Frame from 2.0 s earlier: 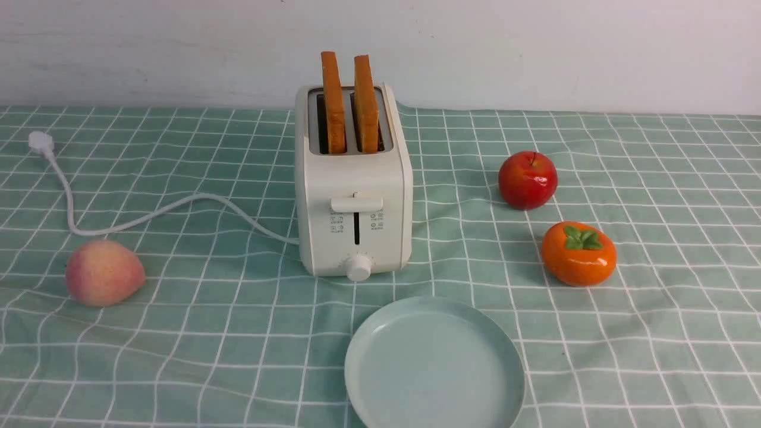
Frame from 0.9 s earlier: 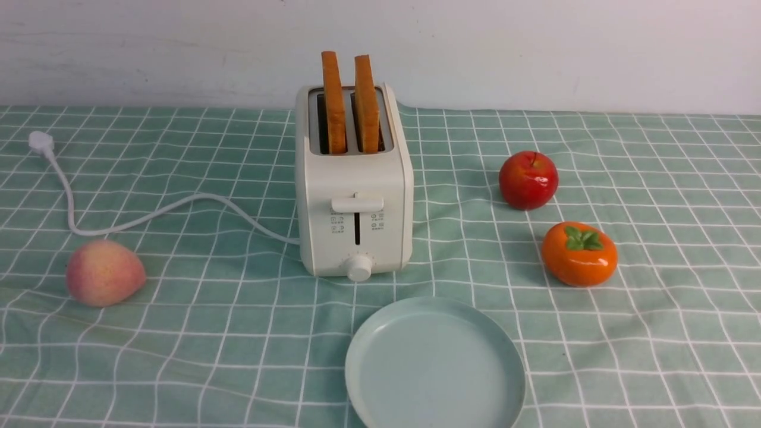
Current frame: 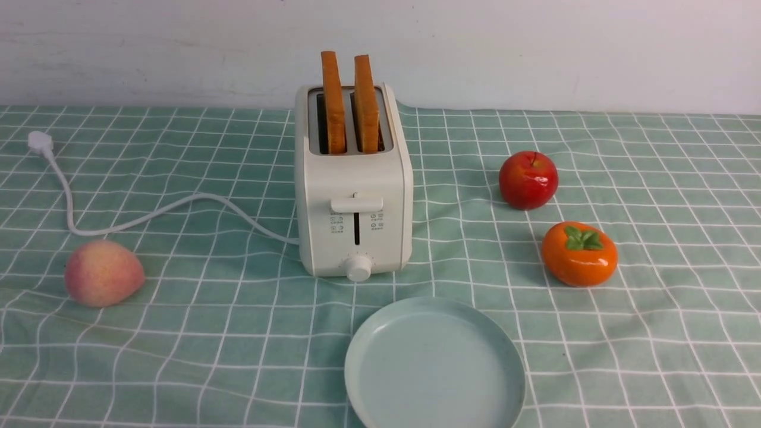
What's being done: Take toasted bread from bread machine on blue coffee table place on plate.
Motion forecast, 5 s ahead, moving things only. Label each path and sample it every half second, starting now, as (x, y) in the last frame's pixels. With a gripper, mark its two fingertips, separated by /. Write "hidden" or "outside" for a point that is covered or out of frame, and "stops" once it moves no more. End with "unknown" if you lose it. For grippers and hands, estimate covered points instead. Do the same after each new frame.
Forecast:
toasted bread slice: (366, 107) (366, 107) (366, 107) (366, 107) (366, 107) (367, 107) (462, 66) (565, 68) (472, 228) (397, 358) (399, 367)
robot's left gripper: outside outside outside (113, 318)/(144, 301) (113, 318)/(145, 303) (112, 319)/(144, 304) (108, 331)/(141, 316) (111, 334)/(143, 319) (118, 347)/(150, 331) (125, 343)/(157, 326) (191, 141)/(232, 122)
robot's right gripper: outside outside outside (417, 97)/(452, 96) (369, 96)/(408, 101) (353, 84)/(391, 89) (388, 54)/(398, 53) (679, 9)/(695, 6) (436, 341)/(445, 342) (438, 321)/(479, 321) (585, 177)/(629, 176)

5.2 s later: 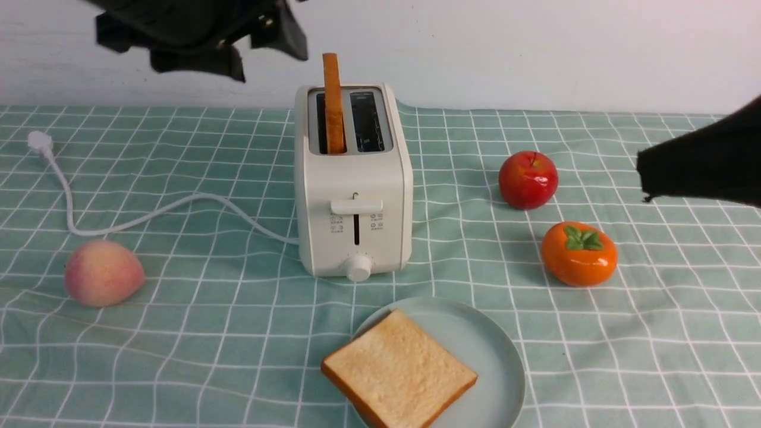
toasted bread slice: (334, 105) (302, 61) (270, 18) (415, 217) (440, 286) (436, 322) (431, 359) (430, 366) stops
robot's left gripper: (245, 66)/(303, 50) (311, 102)/(363, 97) outside (383, 129)/(398, 126) (428, 326)/(471, 323) (226, 135)/(288, 130) (246, 272)/(246, 272) outside outside outside outside
robot's right gripper: (639, 172)/(679, 168) (677, 208)/(721, 202) (675, 235)/(721, 218) (691, 235)/(740, 216) (690, 236)/(739, 216) outside outside outside outside stops

